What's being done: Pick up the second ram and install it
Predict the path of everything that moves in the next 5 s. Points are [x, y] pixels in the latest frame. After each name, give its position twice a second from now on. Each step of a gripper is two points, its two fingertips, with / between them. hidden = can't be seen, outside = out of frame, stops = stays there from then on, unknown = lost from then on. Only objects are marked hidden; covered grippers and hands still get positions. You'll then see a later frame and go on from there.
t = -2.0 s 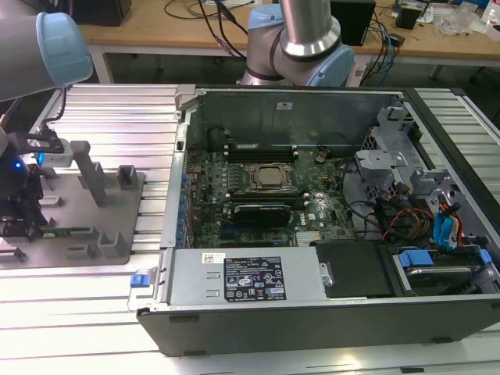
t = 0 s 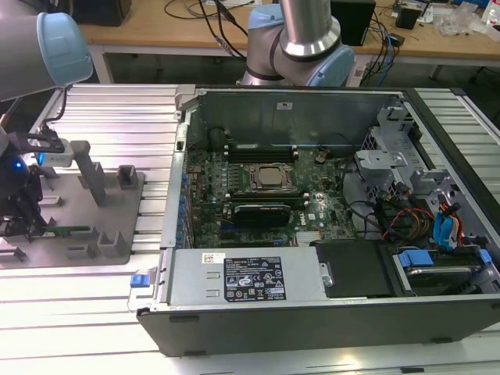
green RAM stick: [48, 233] [48, 232] [48, 232] [48, 231] [47, 229] [42, 223] [37, 216] [32, 208] [26, 197] [20, 186] [17, 180]
gripper: [35, 244]/[34, 249] [36, 243]/[35, 248] [38, 244]/[36, 248] [37, 246]/[37, 246] [38, 245]/[38, 245] [35, 242]/[35, 242] [25, 230]/[25, 230] [19, 221]/[19, 221] [13, 213]/[13, 213] [5, 202]/[5, 202] outside

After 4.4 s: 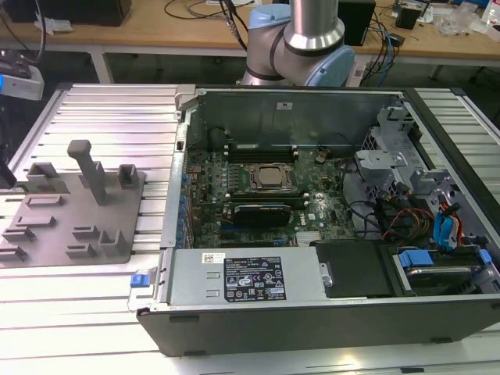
green RAM stick: [20, 187] [17, 181] [14, 174] [11, 164] [8, 152] [6, 141] [5, 136] [5, 134] [5, 134] [8, 134] [11, 134]
gripper: [7, 205]/[7, 205] outside outside outside outside outside outside outside outside outside outside

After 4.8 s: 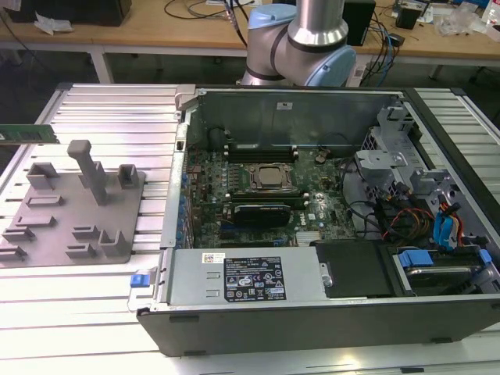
green RAM stick: [9, 134] [14, 134] [18, 134] [23, 134] [33, 134] [46, 134] [58, 134] [69, 134] [80, 134] [90, 134] [103, 134]
gripper: outside outside outside [7, 147]/[7, 147] [19, 147]/[19, 147] [35, 146]/[35, 146] [46, 146]/[46, 146] [59, 146]/[59, 146] [70, 146]/[70, 146] [81, 146]/[81, 146] [94, 145]/[94, 145]

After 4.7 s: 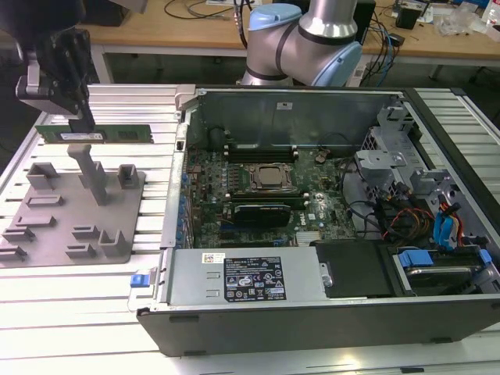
green RAM stick: [95, 134] [108, 134] [122, 134] [136, 134] [151, 134] [165, 134] [188, 134] [206, 134] [216, 134] [226, 135] [236, 137]
gripper: [86, 146]/[86, 146] [100, 145]/[100, 145] [114, 145]/[114, 145] [126, 145]/[126, 145] [140, 145]/[140, 145] [153, 145]/[153, 145] [177, 144]/[177, 144] [197, 144]/[197, 144] [209, 144]/[209, 144] [221, 143]/[221, 143] [237, 143]/[237, 143]

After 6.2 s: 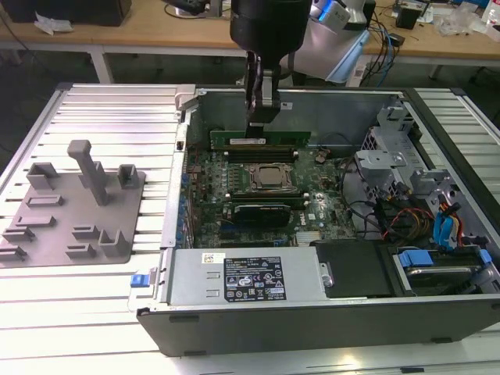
green RAM stick: [260, 140] [261, 142] [262, 144] [262, 146] [262, 149] [262, 153] [262, 154] [262, 155] stops
gripper: [252, 148]/[252, 148] [251, 156]/[251, 156] [251, 154]/[251, 154] [254, 154]/[254, 154] [254, 157]/[254, 157] [254, 162]/[254, 162] [254, 163]/[254, 163] [254, 165]/[254, 165] stops

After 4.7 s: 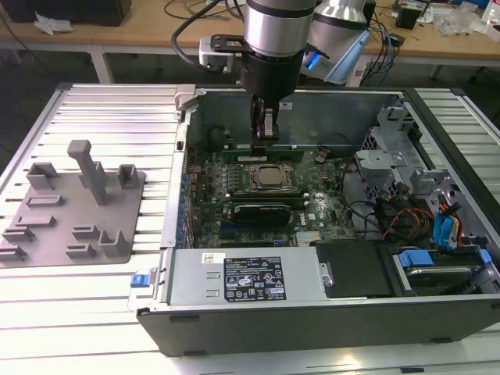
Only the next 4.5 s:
green RAM stick: [262, 157] [262, 160] [262, 163] [262, 165] [262, 168] [262, 173] [262, 177] [264, 177] [266, 180] [267, 183]
gripper: [254, 165]/[254, 165] [254, 169]/[254, 169] [254, 173]/[254, 173] [253, 175]/[253, 175] [254, 176]/[254, 176] [254, 180]/[254, 180] [253, 185]/[253, 185] [257, 185]/[257, 185] [259, 188]/[259, 188] [259, 190]/[259, 190]

